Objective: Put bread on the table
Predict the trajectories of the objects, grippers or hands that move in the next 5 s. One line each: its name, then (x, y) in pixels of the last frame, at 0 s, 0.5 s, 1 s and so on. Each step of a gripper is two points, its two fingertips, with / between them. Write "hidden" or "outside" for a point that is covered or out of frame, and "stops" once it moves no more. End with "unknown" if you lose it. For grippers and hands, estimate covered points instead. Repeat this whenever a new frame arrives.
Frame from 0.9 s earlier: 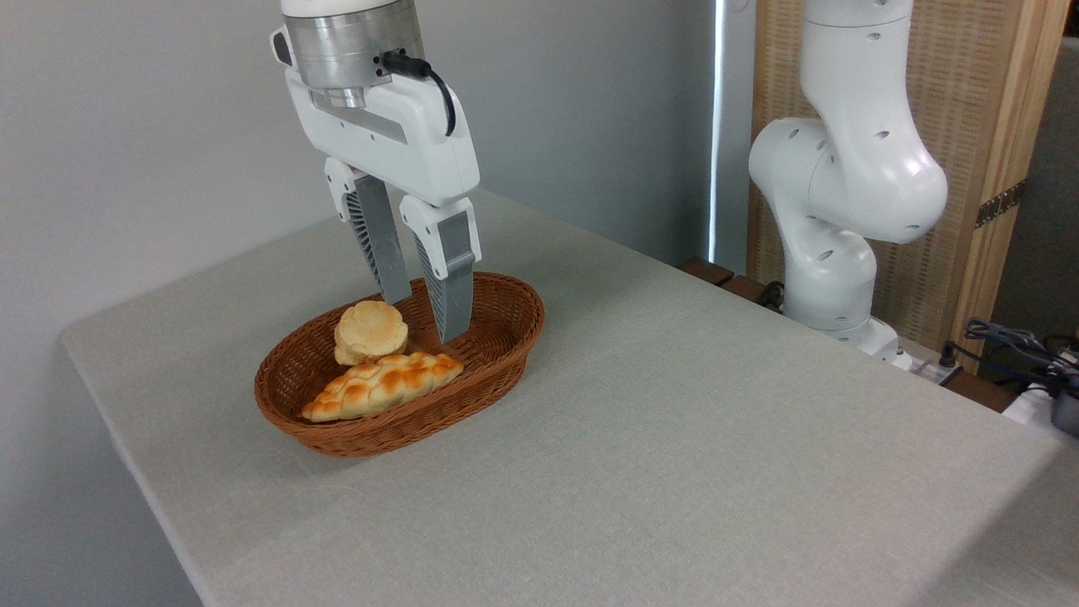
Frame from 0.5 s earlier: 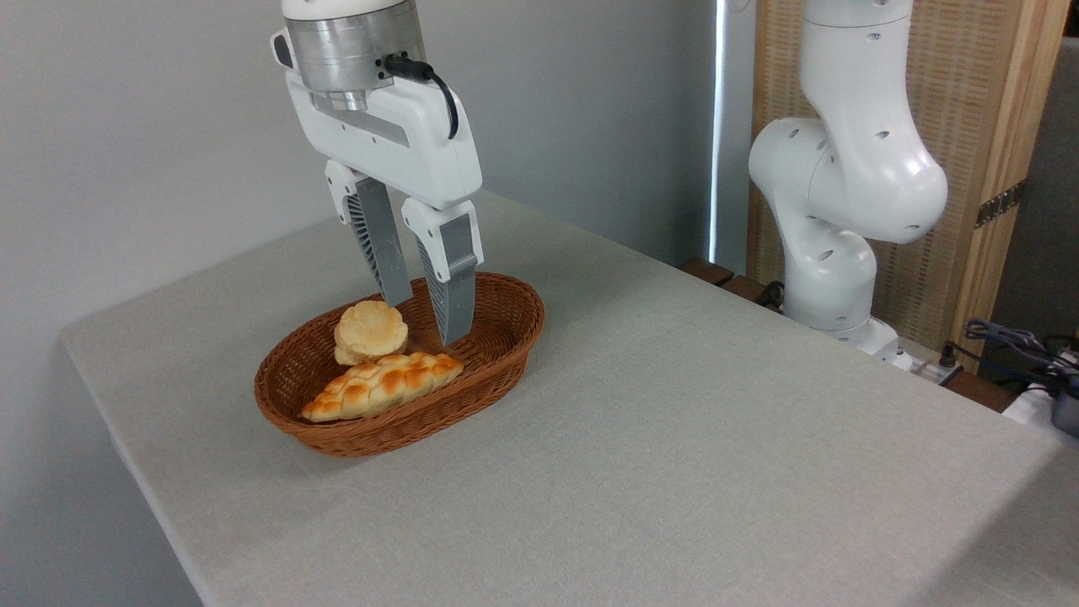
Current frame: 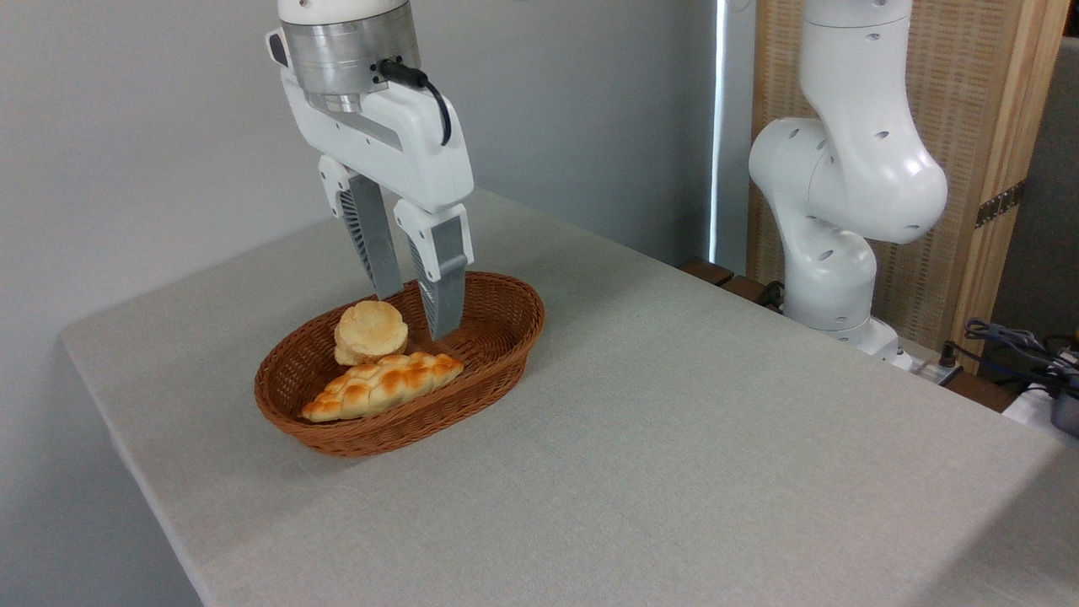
round puffy bread roll: (371, 334) (371, 334) (371, 334) (371, 334) (370, 334) (368, 335) (370, 334) (371, 335) (357, 334) (365, 336) (401, 362)
robot gripper: (437, 339)/(386, 298) (361, 324)/(334, 278) (358, 333)/(363, 291) (356, 342)/(392, 305) (353, 350)/(414, 317) (352, 353)/(412, 323) (361, 350)/(406, 325) (371, 344)/(397, 328) (362, 340)/(381, 323) (370, 337)/(388, 317) (406, 360)/(424, 338)

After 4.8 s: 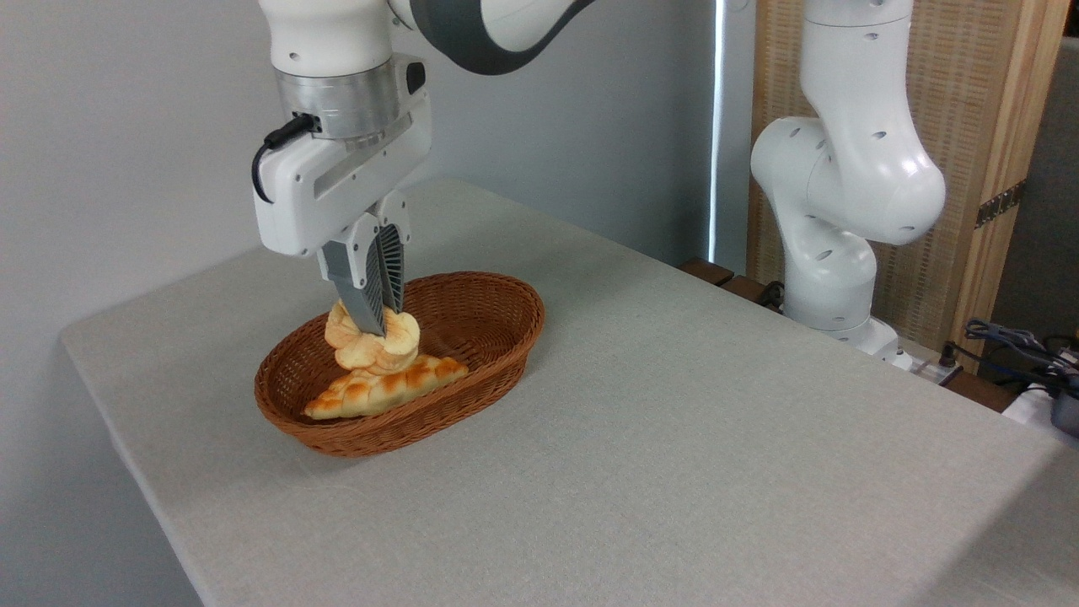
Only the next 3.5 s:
round puffy bread roll: (373, 337) (443, 400) (513, 462) (529, 478) (516, 472) stops
robot gripper: (378, 336)/(396, 314) (448, 397)/(465, 373) (518, 459)/(533, 433) (509, 483)/(529, 413) (483, 439)/(479, 375) (442, 363)/(398, 320) (439, 349)/(387, 309) (455, 349)/(400, 309)

